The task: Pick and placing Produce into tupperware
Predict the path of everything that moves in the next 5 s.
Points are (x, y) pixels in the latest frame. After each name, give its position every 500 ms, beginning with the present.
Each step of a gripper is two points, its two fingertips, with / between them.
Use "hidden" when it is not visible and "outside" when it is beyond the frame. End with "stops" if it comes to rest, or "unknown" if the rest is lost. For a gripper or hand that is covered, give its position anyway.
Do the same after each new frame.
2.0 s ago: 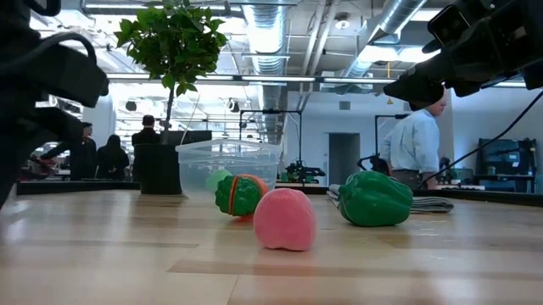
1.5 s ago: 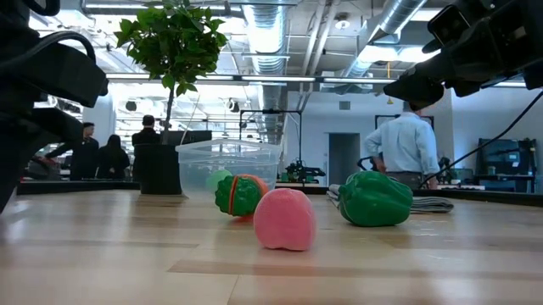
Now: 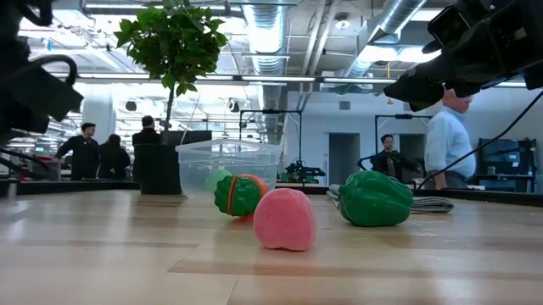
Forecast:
small red toy fruit: hidden hidden hidden hidden hidden hidden (140, 108) (205, 115) (231, 128) (235, 135) hidden
robot's left gripper: outside outside outside outside outside (47, 149)/(24, 153) (149, 110)/(140, 116) (211, 115)/(208, 122) (231, 131)/(230, 136) (233, 137)/(233, 140) (233, 136)/(232, 141)
robot's right gripper: (418, 73)/(385, 93) (418, 73)/(385, 93) (418, 73)/(385, 93) (418, 73)/(385, 93) (418, 73)/(385, 93) (418, 73)/(385, 93) (418, 73)/(385, 93) (419, 76)/(386, 96) (420, 80)/(387, 99) stops

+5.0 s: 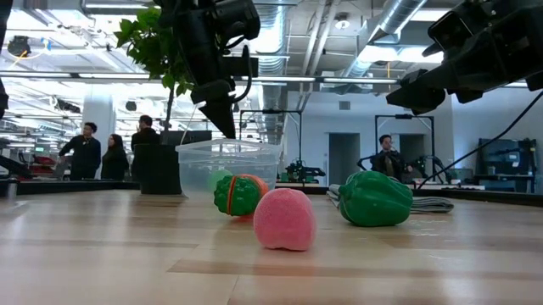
robot's left gripper: (233, 136)/(232, 141) (228, 138)/(225, 142) (197, 117)/(191, 116) (156, 87)/(137, 74) (73, 26)/outside outside outside outside outside outside outside
robot's right gripper: (421, 83)/(388, 101) (421, 83)/(388, 101) (422, 86)/(389, 104) (421, 84)/(388, 102) (419, 77)/(386, 97) (416, 70)/(384, 91) (416, 67)/(384, 88) (416, 67)/(384, 88) (414, 62)/(382, 81) stops

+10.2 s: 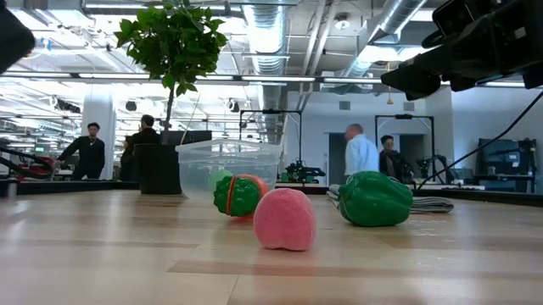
red toy radish with green top: hidden hidden hidden hidden hidden (7, 156) (92, 116) (167, 95) (197, 105) (227, 114) (230, 142)
robot's left gripper: outside outside outside outside outside outside (104, 134)/(122, 120) (199, 87)/(214, 81) (215, 96)/(228, 98) (227, 116)/(238, 117) (229, 150)/(240, 150)
robot's right gripper: (415, 64)/(382, 81) (415, 64)/(382, 81) (415, 64)/(382, 81) (415, 64)/(382, 81) (415, 64)/(382, 81) (416, 67)/(383, 83) (416, 71)/(383, 87) (409, 88)/(381, 101) (412, 102)/(384, 115) (414, 107)/(386, 119) (415, 109)/(387, 121)

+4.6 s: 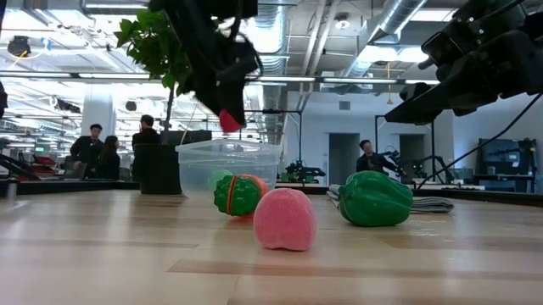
red toy radish with green top: (232, 116) (231, 145) (236, 152) (236, 152) (246, 172) (253, 185) stops
robot's left gripper: (230, 124)/(242, 125) (230, 152)/(241, 153) (237, 156)/(247, 156) (236, 157)/(247, 157) (231, 158)/(247, 158) (234, 142)/(250, 141) (213, 120)/(231, 116) (200, 96)/(224, 86) (199, 103)/(235, 89) (224, 129)/(271, 103) (224, 145)/(273, 122)
robot's right gripper: (414, 107)/(387, 120) (415, 110)/(387, 122) (414, 119)/(386, 130) stops

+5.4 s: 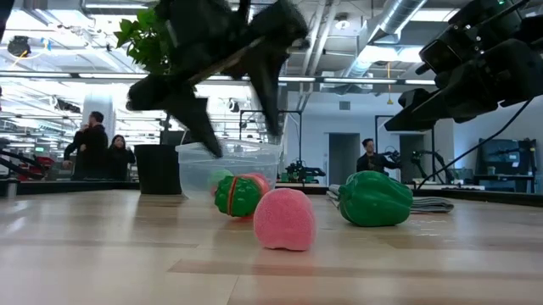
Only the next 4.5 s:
orange toy carrot with green top: (242, 196) (242, 196) (242, 196) (242, 196) (241, 196) (241, 196) (241, 196) (241, 196) (235, 195) (238, 173)
robot's left gripper: (225, 157)/(278, 136) (242, 145)/(296, 129) (228, 145)/(275, 142) (233, 146)/(279, 145) (227, 169)/(270, 173) (225, 187)/(269, 192) (237, 189)/(281, 192) (232, 209)/(275, 213) (240, 209)/(263, 212) (235, 200)/(258, 203)
robot's right gripper: (415, 118)/(387, 128) (416, 120)/(388, 130) (417, 122)/(389, 133) (418, 123)/(390, 134) (420, 127)/(392, 138) stops

